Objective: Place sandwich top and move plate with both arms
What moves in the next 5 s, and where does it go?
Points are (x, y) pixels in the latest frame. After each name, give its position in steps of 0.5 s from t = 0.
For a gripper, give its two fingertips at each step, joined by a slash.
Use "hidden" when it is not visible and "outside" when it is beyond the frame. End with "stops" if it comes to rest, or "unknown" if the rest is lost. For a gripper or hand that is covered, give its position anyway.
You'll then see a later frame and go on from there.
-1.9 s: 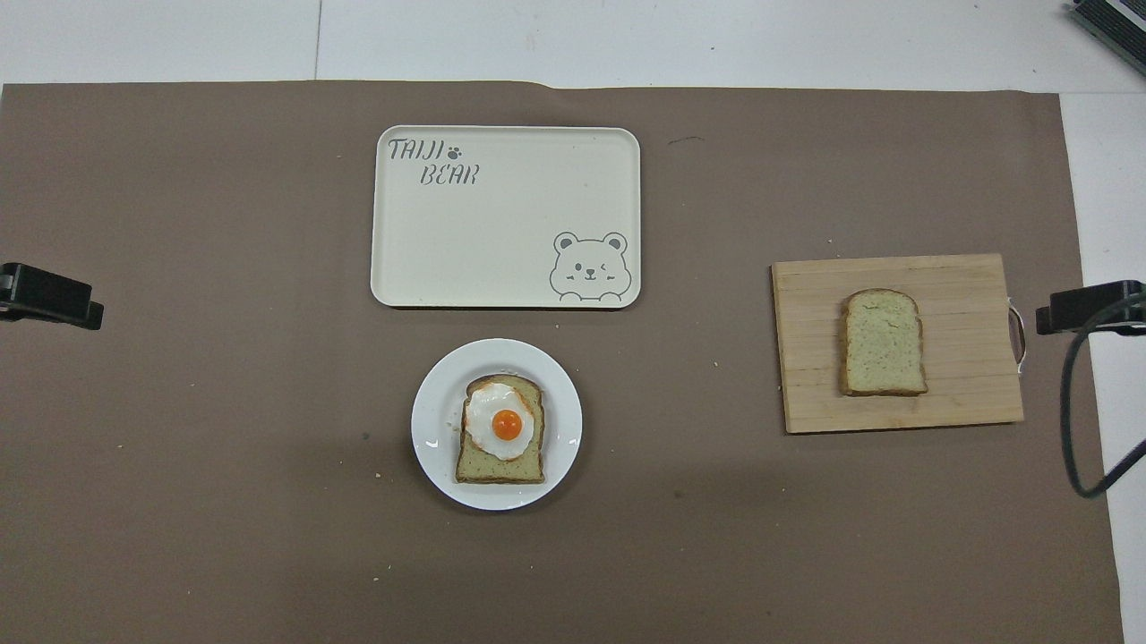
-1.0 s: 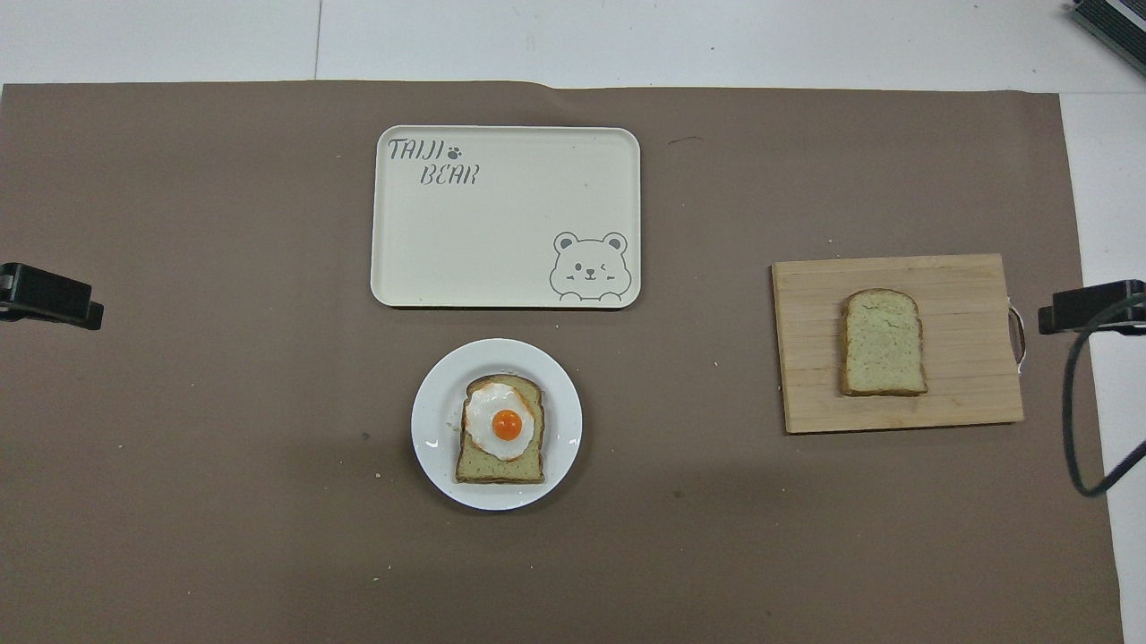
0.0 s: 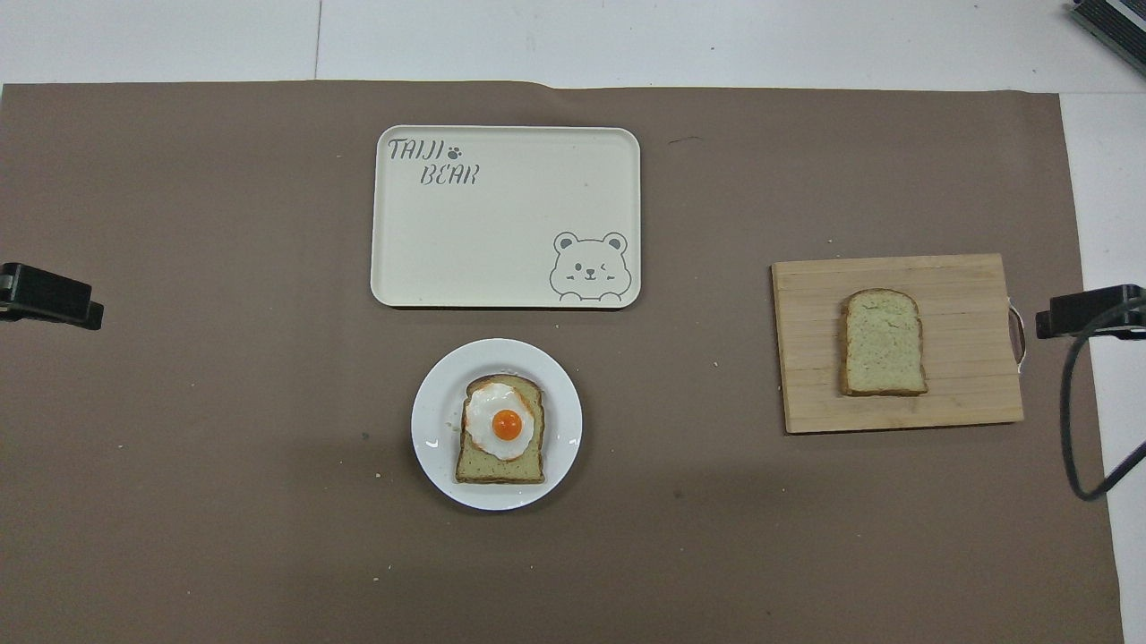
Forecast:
robot's right gripper: outside/(1047, 325) outside/(1045, 326) outside/(1043, 327) (1143, 334)/(1038, 329) (1133, 325)/(1031, 321) (1061, 309)/(971, 305) (1017, 277)/(940, 275) (970, 269)/(904, 261) (949, 286)/(888, 285) (940, 309)/(883, 308) (940, 320)/(883, 319)

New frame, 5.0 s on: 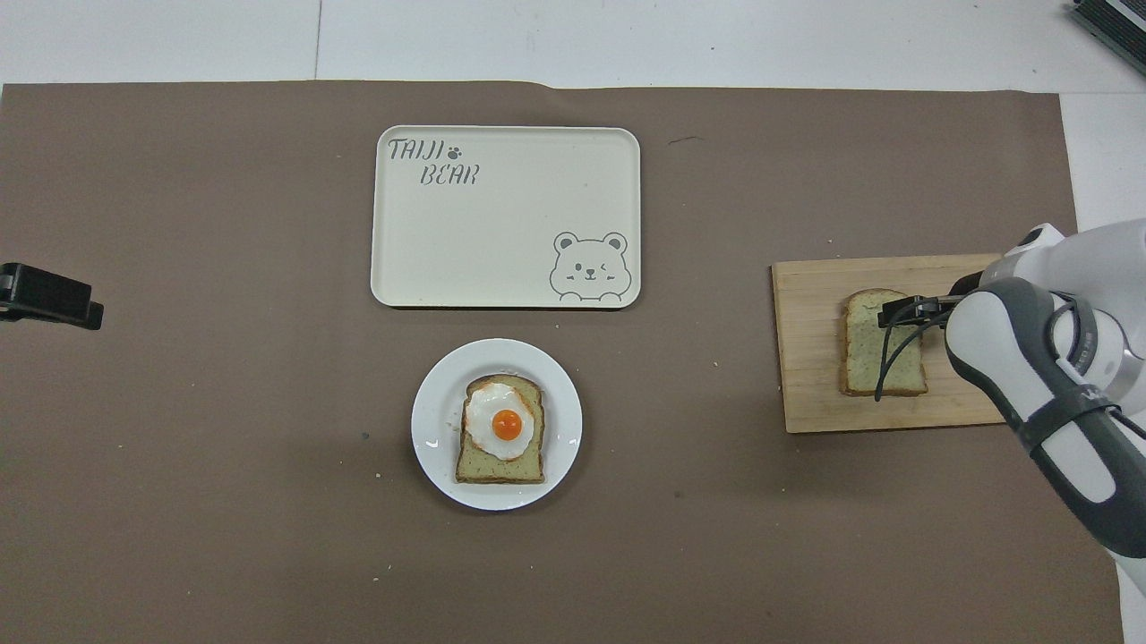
plain bread slice: (885, 343) (885, 343) (885, 342) (885, 342) (886, 340) (888, 334) (889, 326) (866, 334) (806, 348) (755, 363) (717, 375)
robot's right gripper: (940, 320)/(883, 319) (929, 323)/(885, 322) (909, 321)/(901, 321) (908, 321)/(902, 321) (909, 321)/(903, 321) (915, 311)/(909, 311) (923, 301)/(917, 301) (897, 310)/(891, 310) (840, 320)/(835, 320) (789, 333)/(783, 333) (713, 355)/(707, 355)

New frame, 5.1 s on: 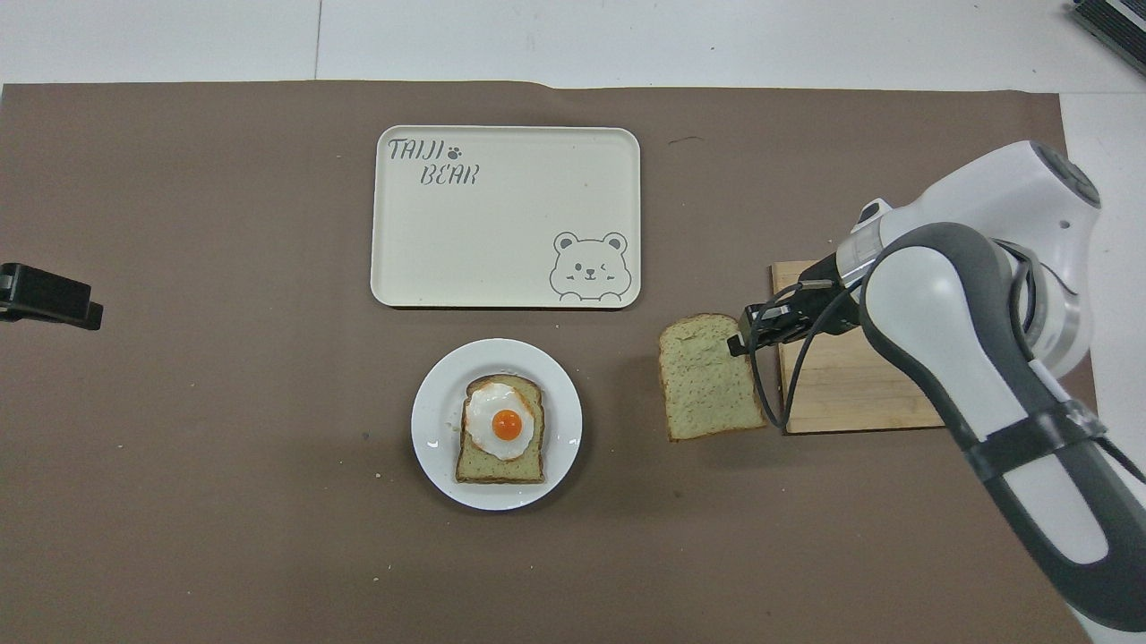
plain bread slice: (709, 377) (643, 393) (540, 421) (506, 431) (499, 430) stops
robot's left gripper: (90, 317)/outside (92, 319)/outside (105, 345)/(7, 337) (111, 358)/(20, 347) (114, 361)/(37, 350) (153, 362)/(88, 351) (196, 367)/(139, 361) (251, 376)/(200, 374) (335, 391)/(290, 393) (386, 409)/(350, 414) (422, 424)/(389, 427)
robot's right gripper: (693, 361)/(687, 361) (608, 381)/(601, 381) (564, 398)/(557, 398) (542, 404)/(535, 404) (534, 404)/(527, 404) (528, 409)/(522, 408) (532, 413)/(525, 413) (546, 405)/(517, 404) (597, 376)/(539, 374) (678, 329)/(618, 331) (779, 297)/(712, 305)

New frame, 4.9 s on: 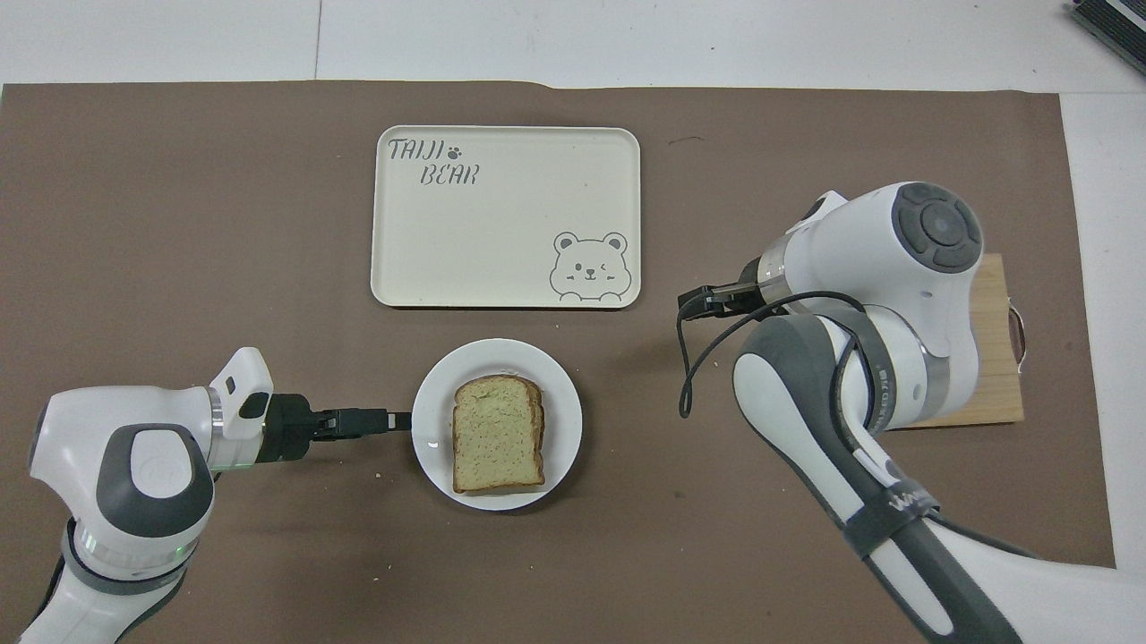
plain bread slice: (496, 435) (496, 435) (499, 435) (500, 435) (477, 417) (455, 390) (444, 292) (445, 229) (450, 187) (471, 188) (503, 203)
round white plate: (496, 424) (496, 424) (499, 424) (500, 424) (477, 406) (456, 379) (446, 283) (446, 222) (450, 181) (470, 183) (502, 197)
bread slice with fried egg: (501, 429) (501, 429) (503, 429) (503, 429) (482, 415) (462, 388) (451, 292) (451, 231) (455, 189) (476, 190) (506, 206)
robot's left gripper: (417, 421)/(383, 425) (436, 428)/(417, 431) (435, 429)/(434, 429) (433, 429)/(431, 430) (409, 414)/(408, 414) (383, 360)/(383, 361) (375, 294)/(374, 295) (377, 224)/(376, 225) (385, 194)/(384, 195) (409, 197)/(408, 198) (441, 207)/(439, 209)
robot's right gripper: (767, 301)/(702, 308) (830, 287)/(758, 298) (898, 266)/(818, 273) (974, 257)/(883, 264) (1052, 269)/(948, 274) outside/(1042, 301) outside/(1067, 327) outside/(1056, 332) outside/(1045, 352) stops

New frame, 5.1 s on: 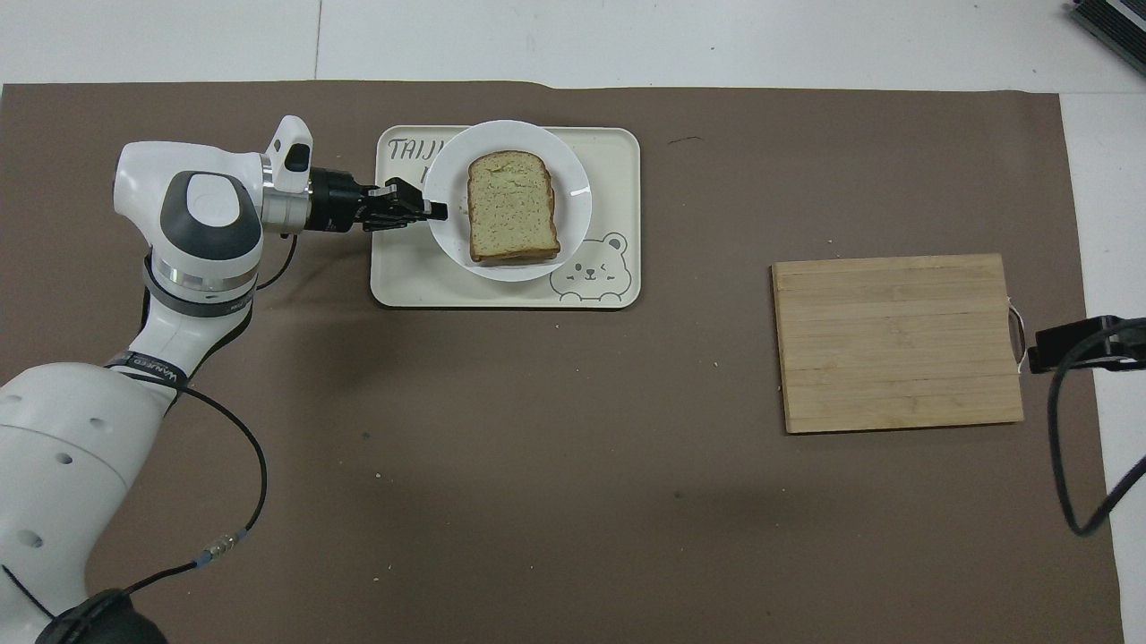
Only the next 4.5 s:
robot's left gripper: (445, 209)/(444, 210) (447, 220)/(444, 222) (418, 204)/(395, 224) (378, 183)/(347, 205) (320, 185)/(272, 202) (234, 196)/(162, 201) (139, 233)/(44, 231) (99, 279)/outside (87, 297)/outside (77, 296)/outside

